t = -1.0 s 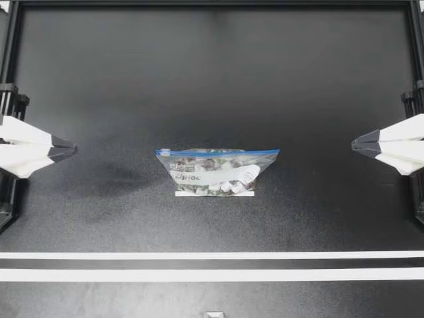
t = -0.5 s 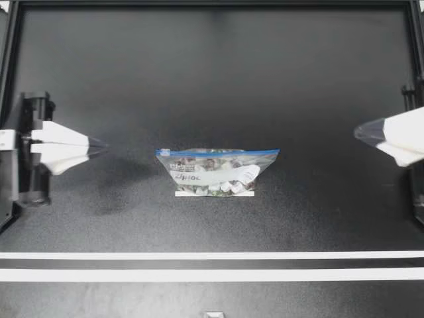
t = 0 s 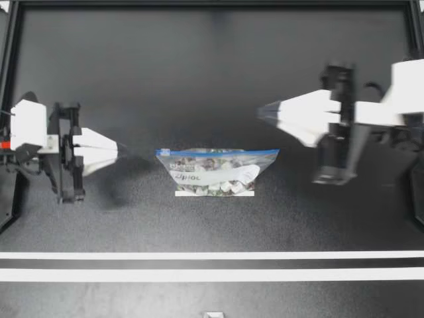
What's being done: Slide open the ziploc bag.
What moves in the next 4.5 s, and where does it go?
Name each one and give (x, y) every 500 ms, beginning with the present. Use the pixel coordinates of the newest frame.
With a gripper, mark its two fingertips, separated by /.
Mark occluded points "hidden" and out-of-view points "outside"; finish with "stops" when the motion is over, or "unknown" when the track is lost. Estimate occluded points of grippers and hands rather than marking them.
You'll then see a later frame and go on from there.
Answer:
left gripper: (130, 150)/(130, 153) (144, 153)/(144, 156) (158, 155)/(158, 160) (167, 158)/(167, 162) (168, 160)/(168, 162) (168, 160)/(168, 162) (168, 160)/(168, 162) (163, 161)/(163, 164) stops
right gripper: (258, 111)/(258, 115) (221, 120)/(220, 131) (185, 129)/(181, 147) (163, 138)/(158, 160) (162, 146)/(160, 165) (165, 154)/(165, 161) (190, 155)/(190, 160) (219, 155)/(219, 160) (254, 154)/(254, 159) (272, 154)/(272, 158)

